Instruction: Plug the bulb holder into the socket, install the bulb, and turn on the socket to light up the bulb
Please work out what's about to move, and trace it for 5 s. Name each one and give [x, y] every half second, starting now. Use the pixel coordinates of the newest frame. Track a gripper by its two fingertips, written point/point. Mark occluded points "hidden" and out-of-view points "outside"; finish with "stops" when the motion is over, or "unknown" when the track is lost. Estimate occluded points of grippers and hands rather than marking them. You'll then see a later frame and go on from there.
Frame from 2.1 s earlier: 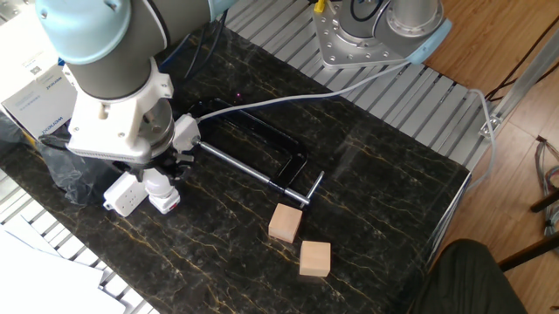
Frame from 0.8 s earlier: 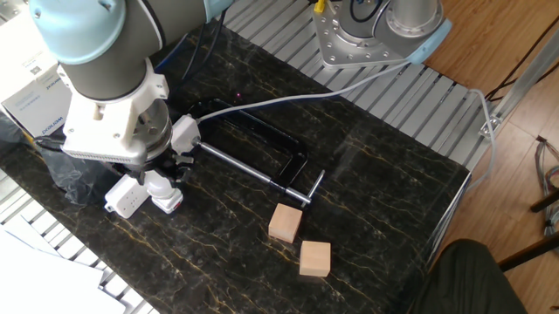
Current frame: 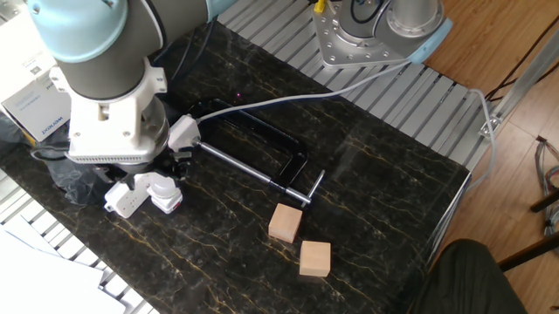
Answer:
gripper: [177, 182]/[136, 184] [172, 194]/[156, 196] [191, 210]/[190, 210] [194, 215]/[194, 215] [185, 211]/[184, 211] [175, 208]/[174, 208] [167, 201]/[167, 201] [164, 194]/[164, 194] [166, 185]/[166, 185] [162, 184]/[162, 184] [162, 187]/[161, 187]

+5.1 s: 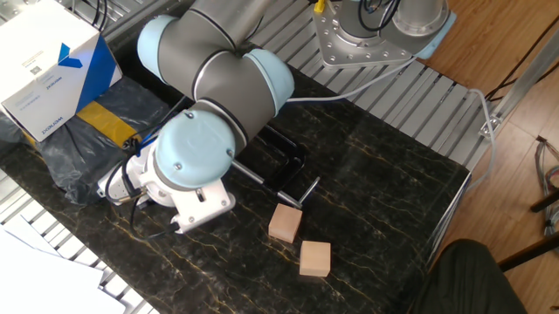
gripper: [163, 188]/[163, 188] [168, 191]/[168, 191] [174, 196]/[173, 197] [176, 195]/[175, 195] [170, 190]/[168, 191] [152, 168]/[151, 169] [158, 140]/[130, 156] [155, 135]/[124, 156] [147, 139]/[119, 164] [155, 145]/[129, 171] [155, 148]/[129, 174]

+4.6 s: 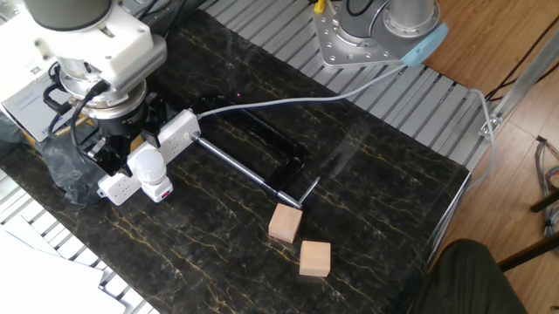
gripper: [155, 145]/[129, 171] [155, 149]/[129, 175] [156, 150]/[131, 176] [160, 149]/[135, 175] [163, 150]/[138, 175] [159, 157]/[144, 172] [152, 161]/[150, 163] [153, 159]/[152, 160] [154, 159]/[154, 159] stops

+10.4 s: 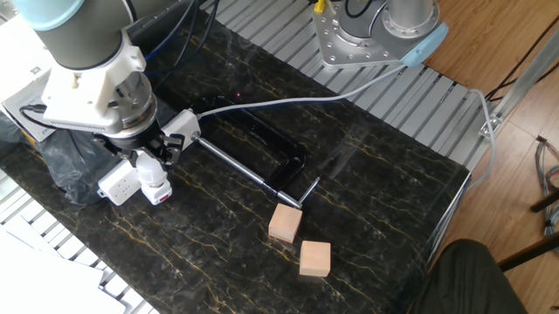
gripper: [165, 168]/[164, 168] [166, 169]/[165, 169] [166, 170]/[161, 169] [175, 172]/[153, 168] [177, 170]/[147, 167] [176, 168]/[142, 166] [174, 168]/[136, 167] [174, 171]/[135, 174] [178, 183]/[152, 189] [176, 205]/[175, 205] [177, 210]/[176, 210]

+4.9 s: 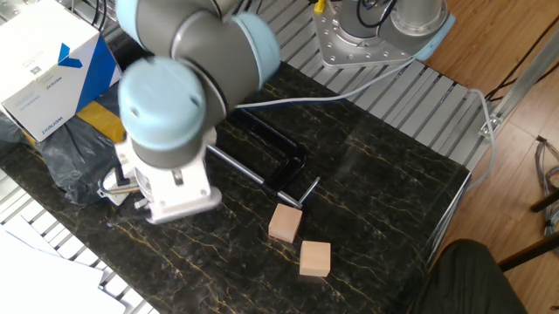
gripper: [177, 209]/[177, 209] [174, 207]/[173, 207] [173, 199]/[172, 199] [168, 190]/[167, 191] [165, 186]/[165, 186] [164, 180]/[164, 180] [168, 183]/[168, 183] [176, 187]/[176, 188] [187, 188]/[187, 188] [187, 181]/[174, 187] [172, 154]/[150, 171]

